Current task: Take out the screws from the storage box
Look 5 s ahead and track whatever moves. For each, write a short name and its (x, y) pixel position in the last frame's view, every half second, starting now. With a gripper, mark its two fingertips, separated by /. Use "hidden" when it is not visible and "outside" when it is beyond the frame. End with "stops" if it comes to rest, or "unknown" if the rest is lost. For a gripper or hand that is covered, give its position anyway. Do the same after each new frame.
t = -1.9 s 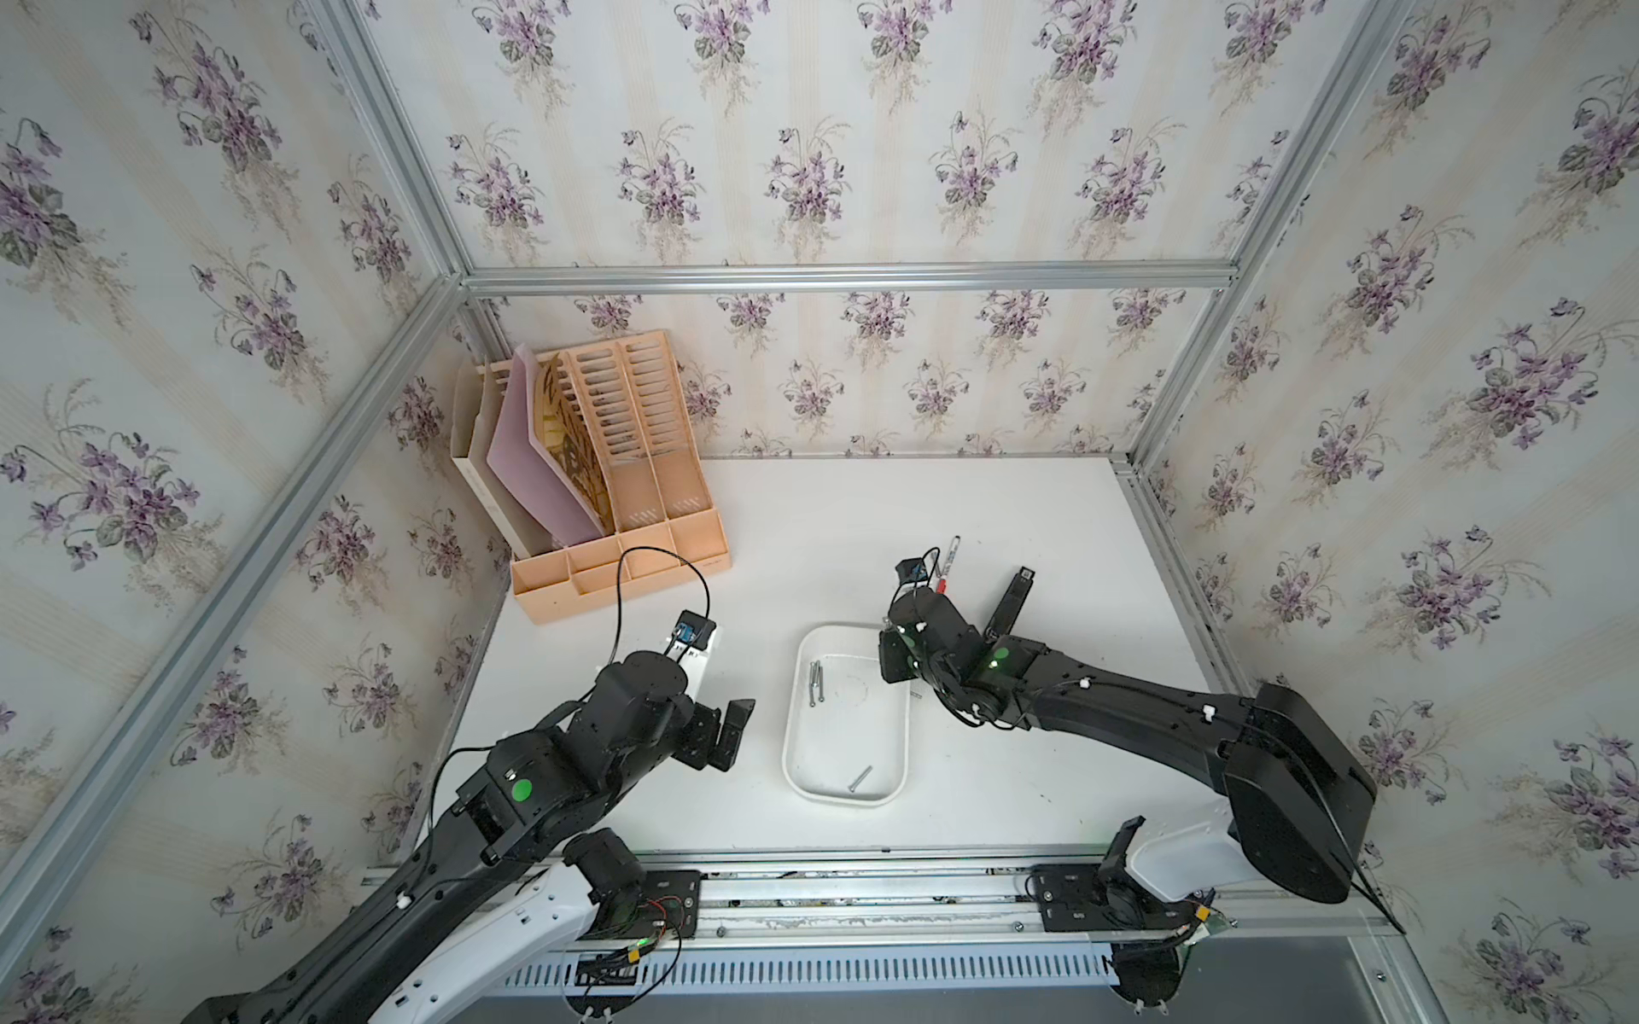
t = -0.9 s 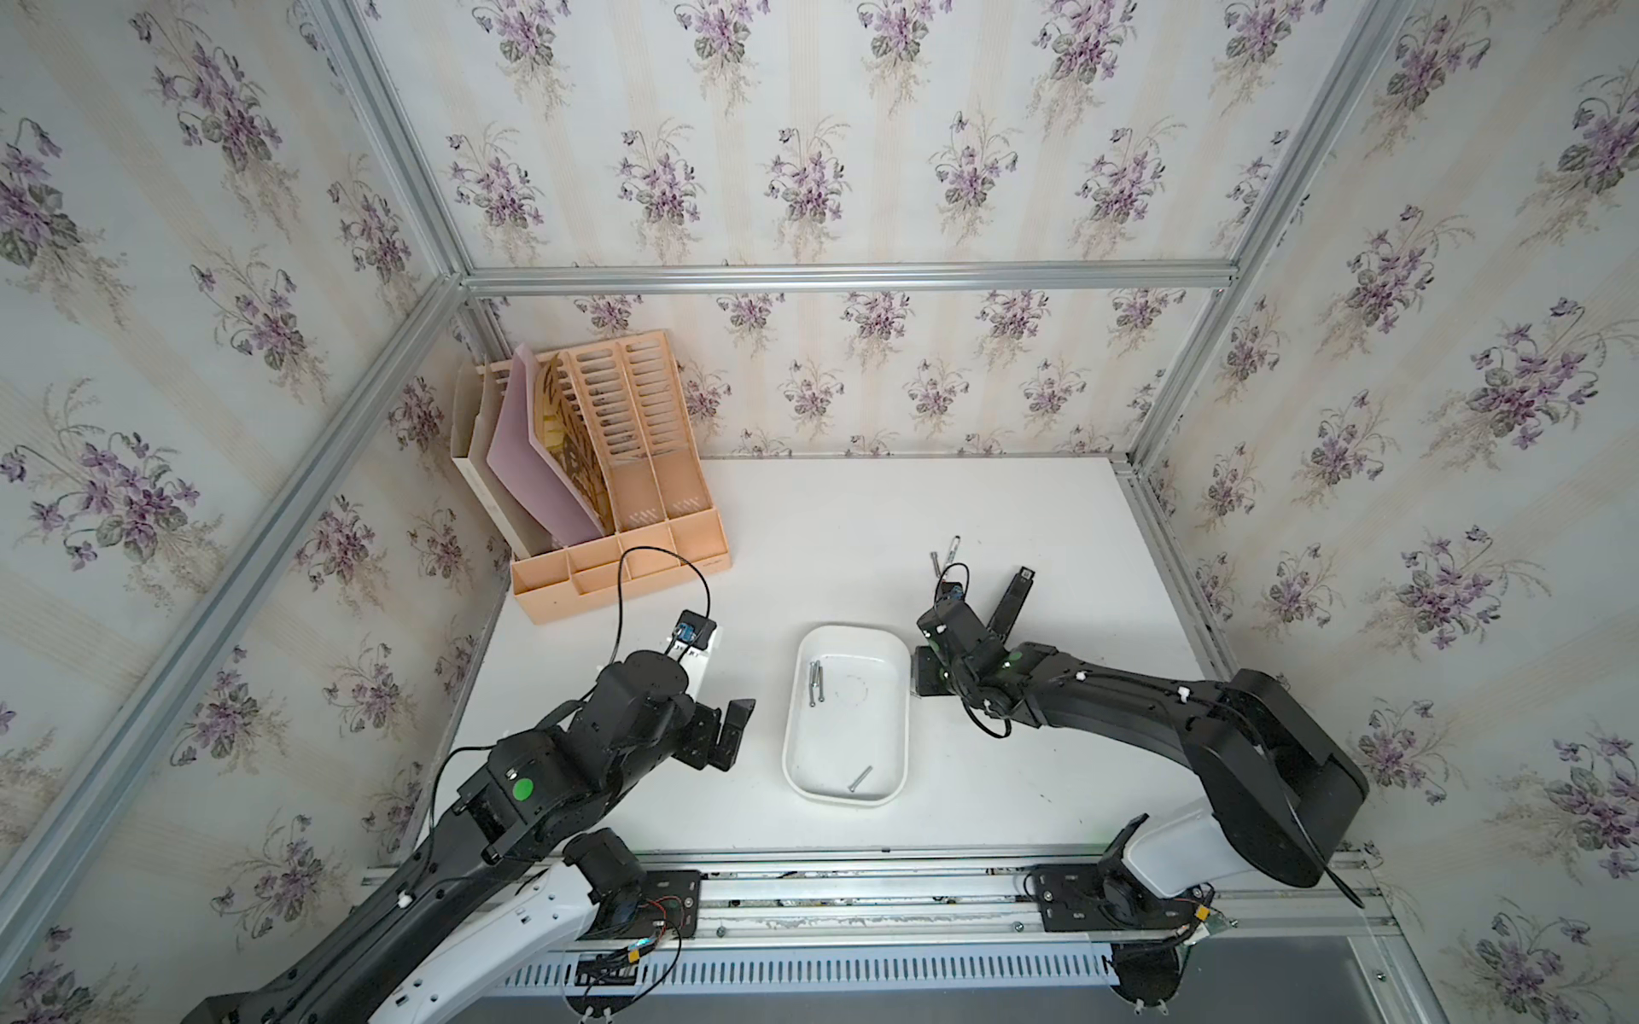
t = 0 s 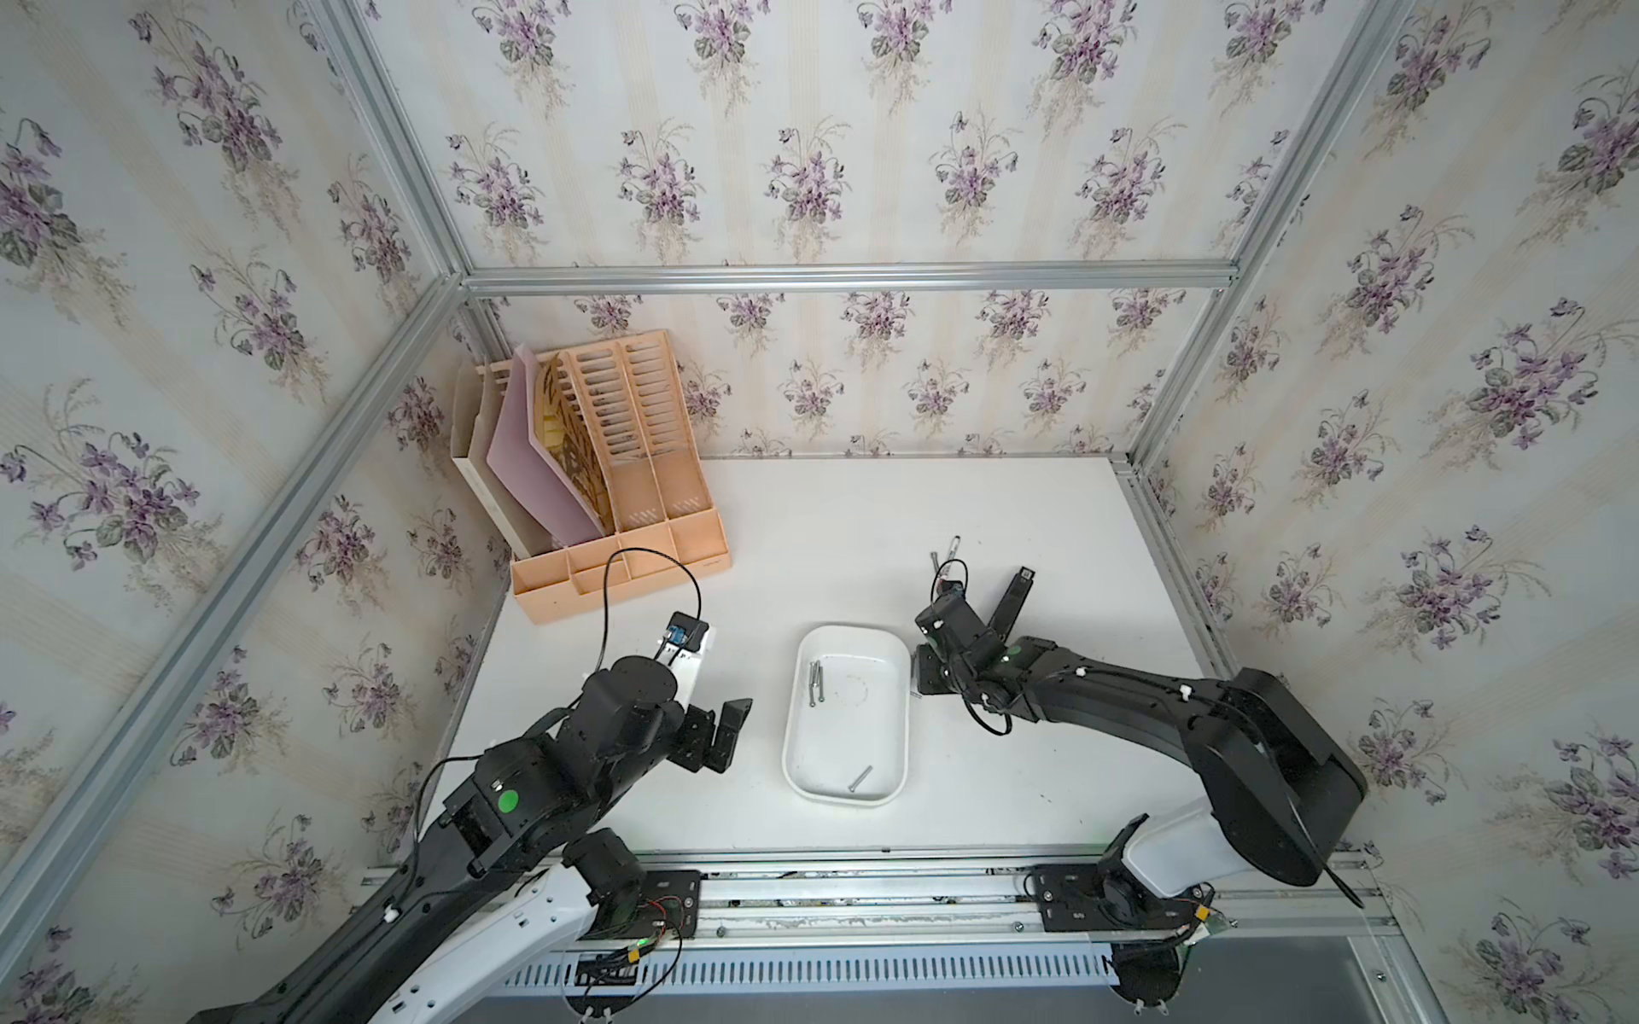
robot's right gripper: (925, 661)/(938, 661) (854, 626)/(871, 624) (818, 669)/(835, 664) (818, 684)/(830, 680) (823, 683)/(824, 683) (842, 668)/(844, 667) (926, 622)/(927, 622) (939, 638)/(940, 638) (933, 649)/(937, 650) (929, 636)/(945, 640) (861, 643)/(879, 639)

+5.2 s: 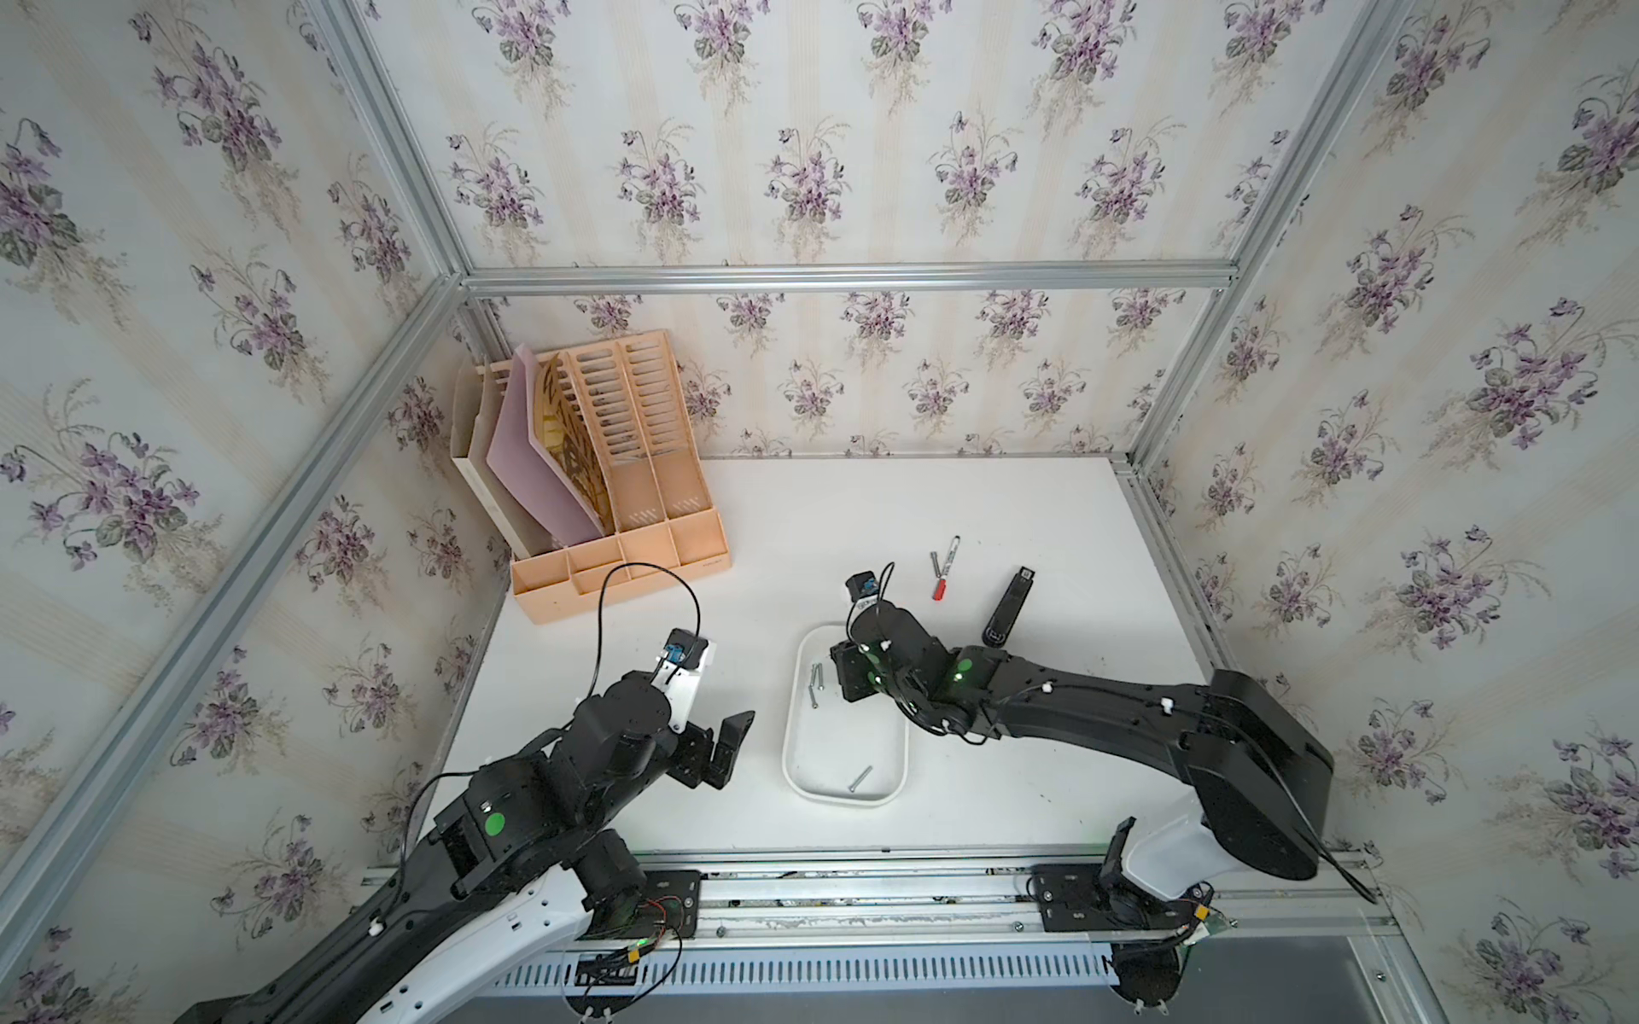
metal screw: (819, 676) hidden hidden hidden (824, 772) (866, 742) (885, 748) stops
robot's right gripper: (833, 653)/(848, 647) (814, 679)/(826, 674) (815, 685)/(822, 682) (830, 678)/(832, 677) (882, 631)/(883, 631) (835, 662)/(849, 658) (816, 682)/(829, 677) (822, 671)/(823, 671) (843, 667)/(845, 667) (907, 622)/(909, 622) (943, 635)/(944, 636)

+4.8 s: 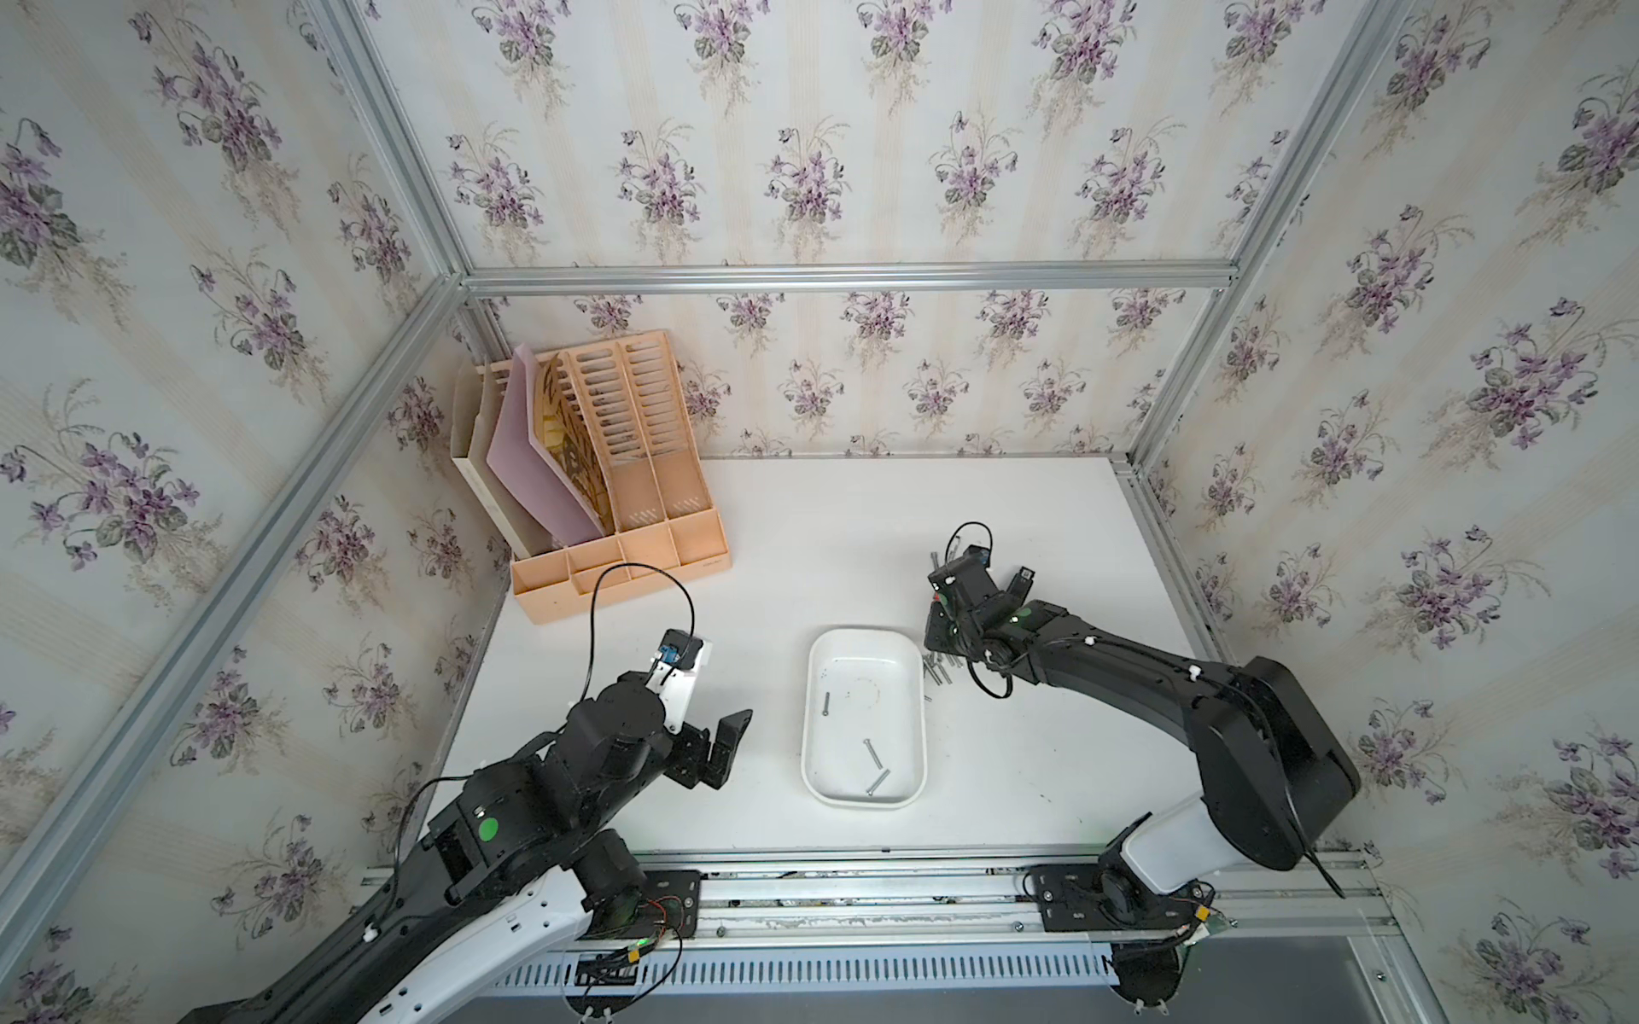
robot's right gripper: (944, 625)/(945, 626) (941, 644)/(942, 645) (933, 648)/(943, 650) (934, 634)/(944, 637) (862, 646)/(873, 644) (829, 690)/(841, 687) (820, 702)/(827, 700) (833, 693)/(834, 693) (873, 649)/(874, 649) (931, 631)/(932, 632) (933, 650)/(934, 650)

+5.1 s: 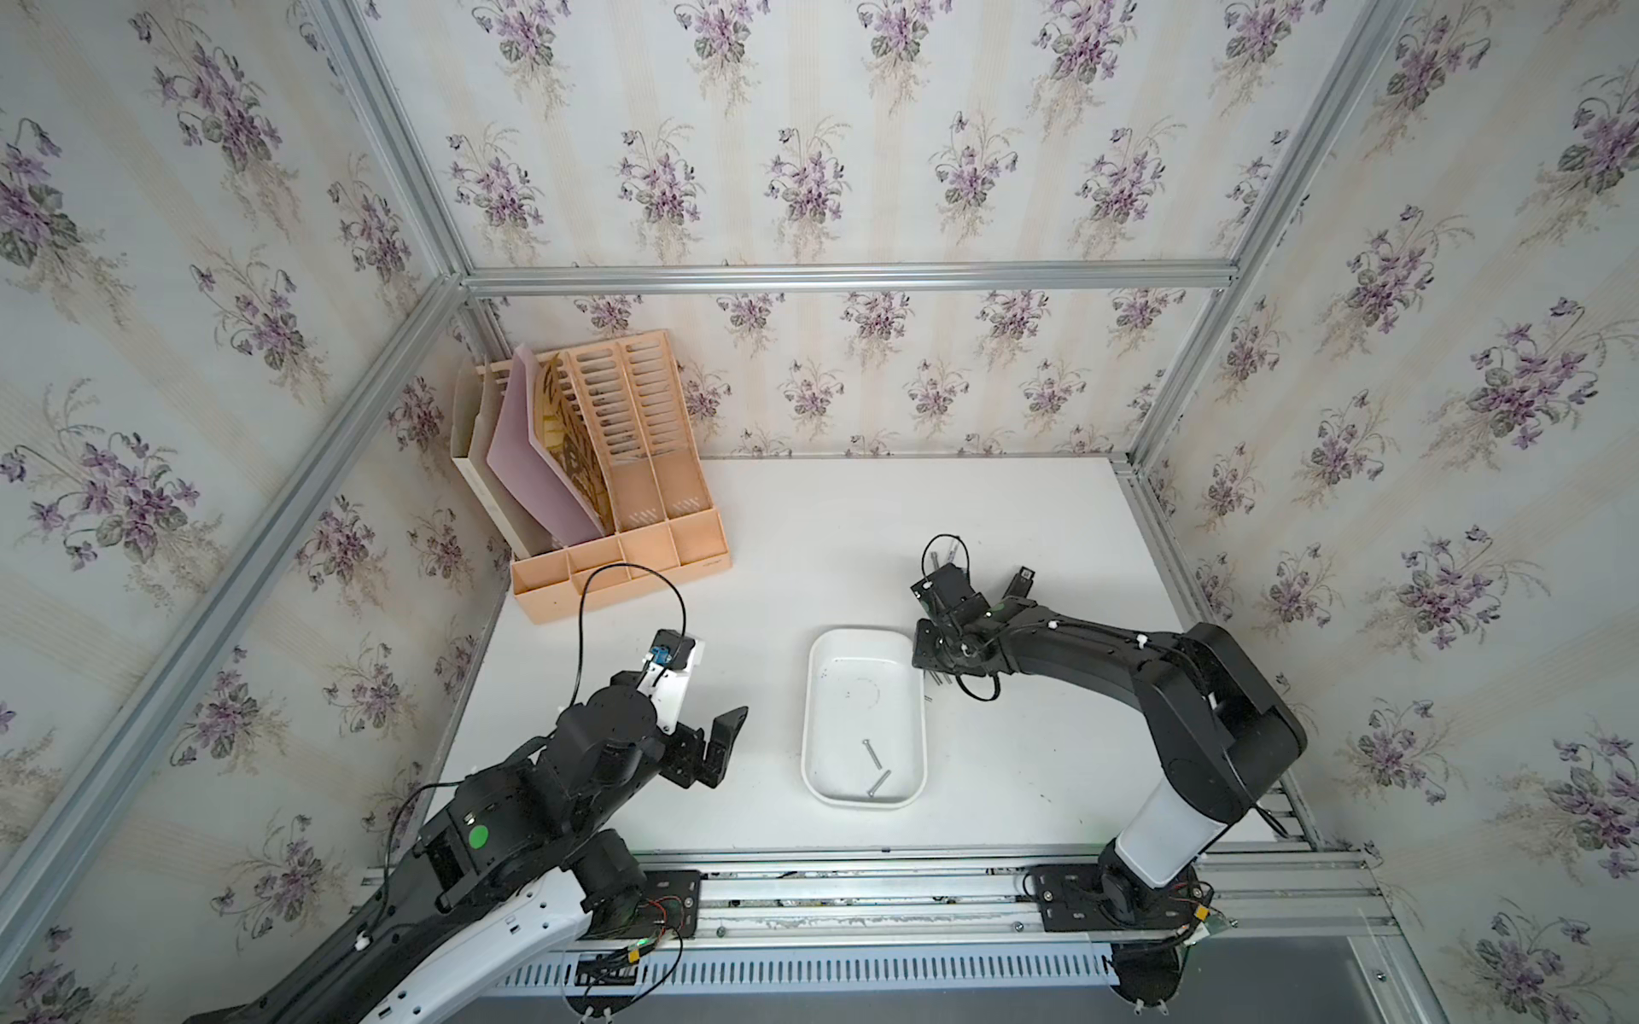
metal screw: (873, 753) (873, 753) (873, 753) (873, 753) (873, 753) hidden hidden hidden hidden hidden (966, 666)
robot's left gripper: (678, 678)/(745, 712) (677, 677)/(745, 711) (680, 681)/(746, 717) (695, 682)/(760, 720) (713, 681)/(774, 724) (707, 680)/(769, 722) (717, 684)/(776, 730) stops
robot's right gripper: (932, 653)/(933, 653) (927, 651)/(938, 653) (942, 629)/(957, 632) (904, 631)/(921, 629) (848, 669)/(869, 659) (857, 741)/(876, 730) (867, 762)/(878, 755) (846, 718)/(848, 717) (938, 652)/(940, 651) (973, 657)/(974, 657) (971, 662)/(978, 661)

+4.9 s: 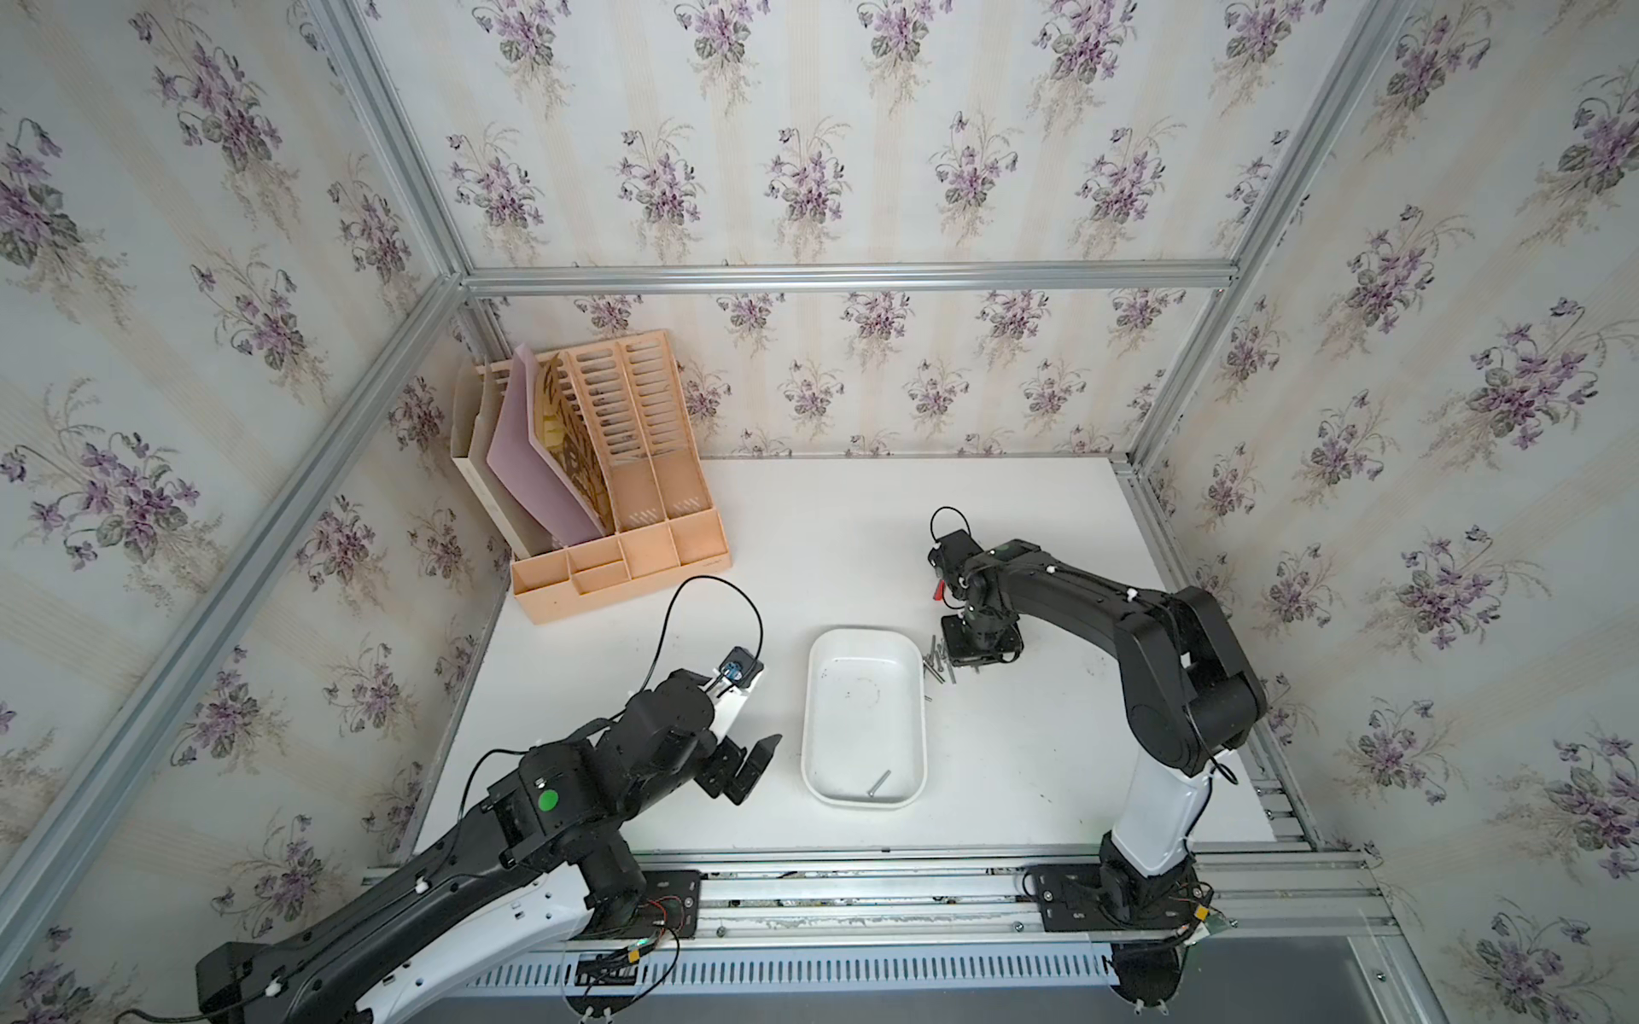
metal screw: (878, 783) (878, 783) hidden hidden (878, 783) hidden (881, 742) (905, 713) (934, 677) (955, 648) (955, 648)
robot's left gripper: (722, 687)/(778, 739) (720, 686)/(777, 738) (722, 685)/(778, 736) (726, 687)/(780, 742) (726, 687)/(780, 743) (726, 687)/(779, 743) (724, 685)/(778, 741) (717, 681)/(773, 736) (708, 675)/(767, 726) (702, 669)/(762, 717) (675, 640)/(742, 677)
robot's right gripper: (973, 662)/(975, 662) (964, 628)/(978, 628) (877, 734)/(890, 732) (864, 795)/(888, 793) (872, 787)/(900, 788) (885, 793)/(900, 794) (878, 755)/(880, 755) (894, 679)/(896, 680) (966, 647)/(968, 648) (958, 645)/(959, 645) (950, 593)/(973, 598)

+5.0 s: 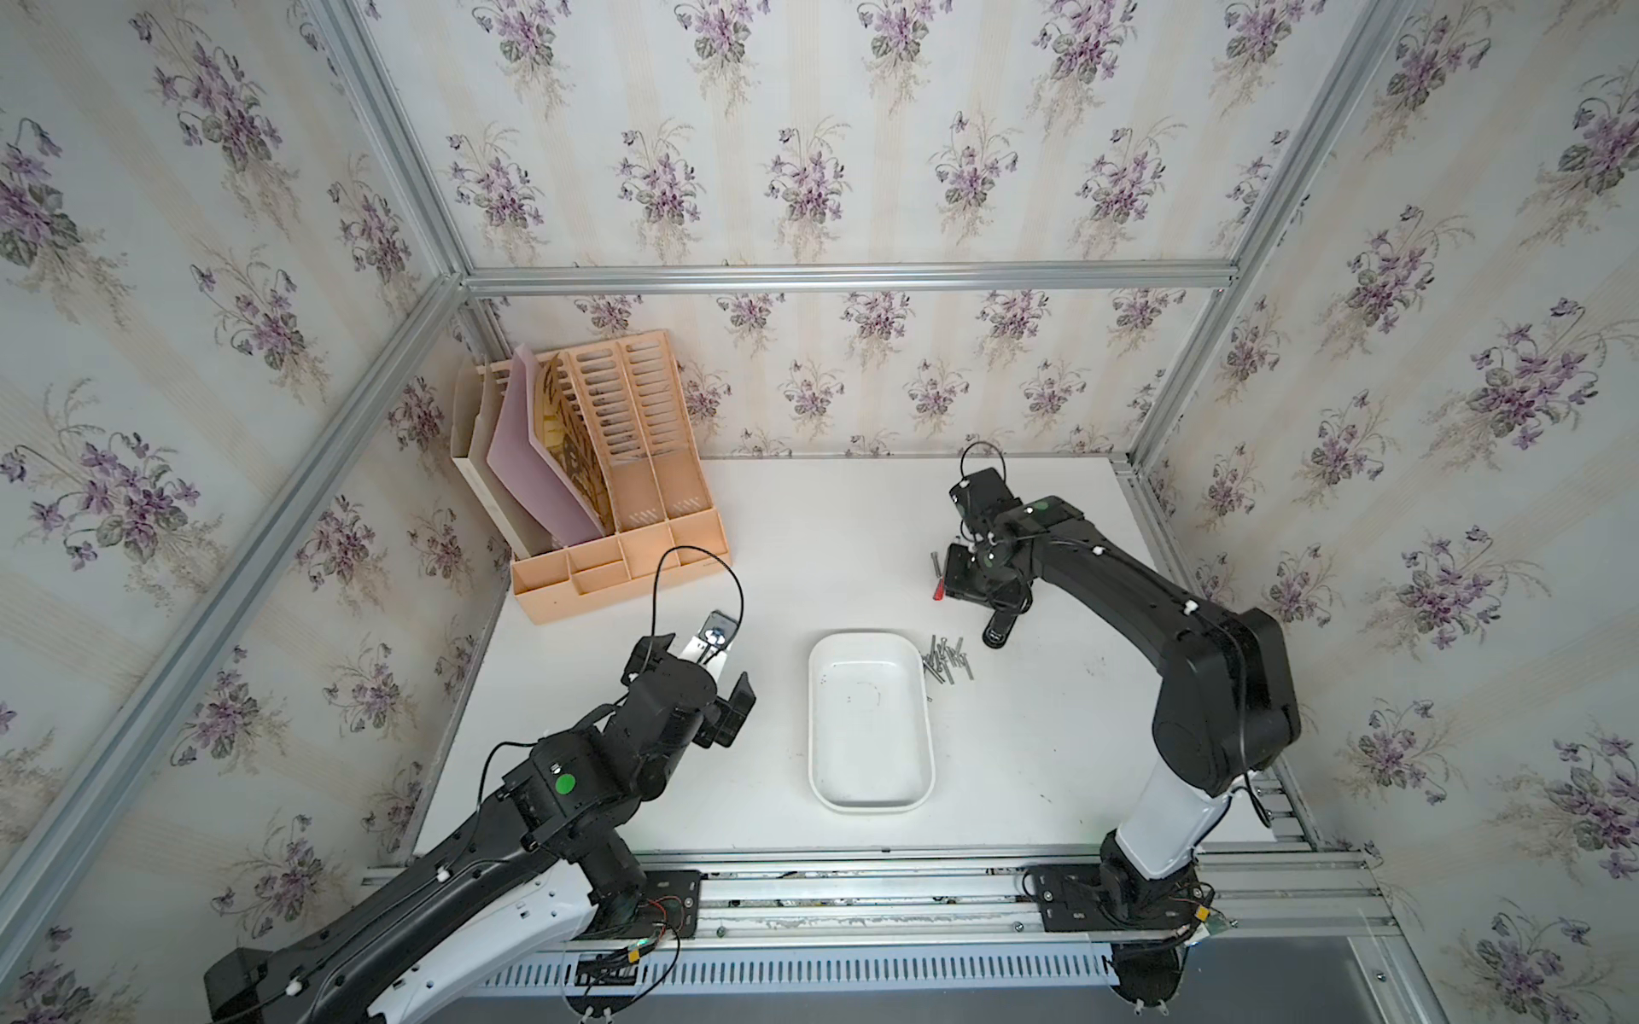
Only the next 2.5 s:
robot's left gripper: (675, 640)/(742, 677) (602, 612)/(672, 616) (594, 601)/(659, 597) (607, 594)/(671, 591) stops
robot's right gripper: (950, 593)/(973, 599) (1057, 520)/(1090, 536) (1085, 607)/(1151, 635) (1056, 598)/(1119, 609) (1048, 580)/(1112, 588) (1046, 581)/(1109, 589)

